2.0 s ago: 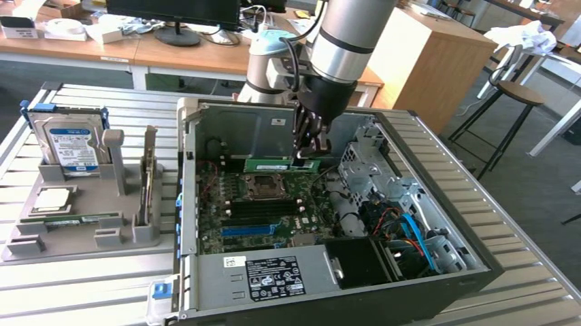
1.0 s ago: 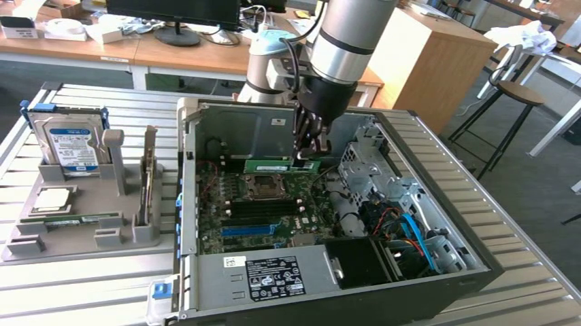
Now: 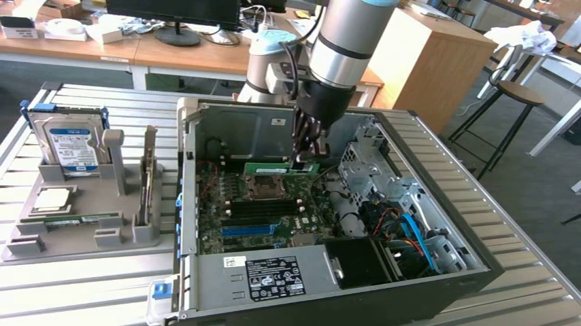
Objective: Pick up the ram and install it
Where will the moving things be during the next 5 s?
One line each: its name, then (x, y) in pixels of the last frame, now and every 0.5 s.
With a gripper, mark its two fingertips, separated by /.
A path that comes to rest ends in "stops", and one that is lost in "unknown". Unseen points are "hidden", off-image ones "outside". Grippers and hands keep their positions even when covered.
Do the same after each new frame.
green RAM stick: (281, 169) (281, 171) (281, 173) (281, 176) (280, 178) (280, 180) (279, 181) (278, 183) (277, 184) stops
gripper: (294, 166)/(295, 167) (294, 169)/(294, 169) (293, 171)/(293, 171) (292, 173)/(293, 173) (292, 175)/(292, 175) (291, 176)/(291, 177) (291, 178)/(291, 179) (290, 179)/(290, 180) stops

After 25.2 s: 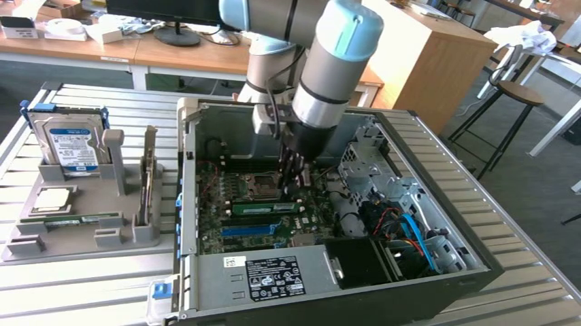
gripper: (282, 188)/(284, 197) (283, 182)/(286, 191) (285, 175)/(288, 184) (288, 168)/(290, 177) (290, 162)/(292, 170) (291, 156)/(294, 165) (293, 151)/(295, 160) (294, 147)/(297, 156) stops

